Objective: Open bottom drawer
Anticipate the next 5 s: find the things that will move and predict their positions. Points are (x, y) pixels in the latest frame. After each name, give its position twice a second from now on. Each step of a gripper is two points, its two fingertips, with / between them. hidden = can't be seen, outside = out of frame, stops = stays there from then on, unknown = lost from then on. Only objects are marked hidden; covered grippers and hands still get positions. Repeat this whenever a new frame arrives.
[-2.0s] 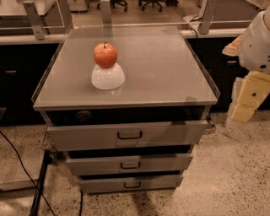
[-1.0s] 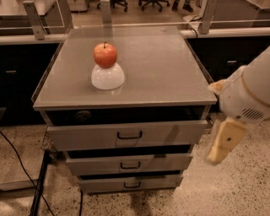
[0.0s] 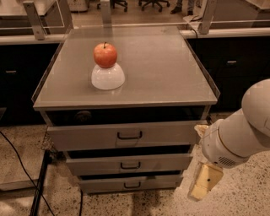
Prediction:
white gripper with yellow fingers: (195, 127)/(193, 199) (190, 137)/(188, 205) (185, 146)/(183, 210) (181, 156)/(179, 214) (178, 165)/(177, 214) (175, 174)/(175, 214) (174, 182)/(174, 214) (174, 187)/(173, 214) (171, 193)/(169, 214) (169, 193)/(167, 214) (165, 193)/(161, 214)

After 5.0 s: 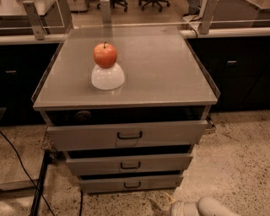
white gripper with yellow fingers: (165, 193)/(161, 214) (161, 190)/(158, 214) (158, 186)/(155, 214) (155, 181)/(154, 214) (158, 175)/(153, 211) (161, 171)/(153, 205) stops

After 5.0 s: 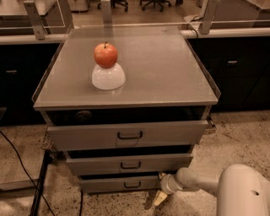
grey drawer with black handle: (131, 183) (131, 183) (131, 183) (131, 184) (131, 185) (131, 186) (132, 187) (132, 188) (132, 189) (132, 190) (132, 191)
white gripper with yellow fingers: (159, 173)/(154, 205) (159, 173)/(153, 206) (159, 173)/(154, 207) (159, 173)/(154, 208) (159, 174)/(155, 209) (160, 175)/(156, 211) (160, 176)/(157, 212) (160, 177)/(157, 213) (161, 179)/(158, 214) (161, 180)/(158, 214) (162, 183)/(160, 214)

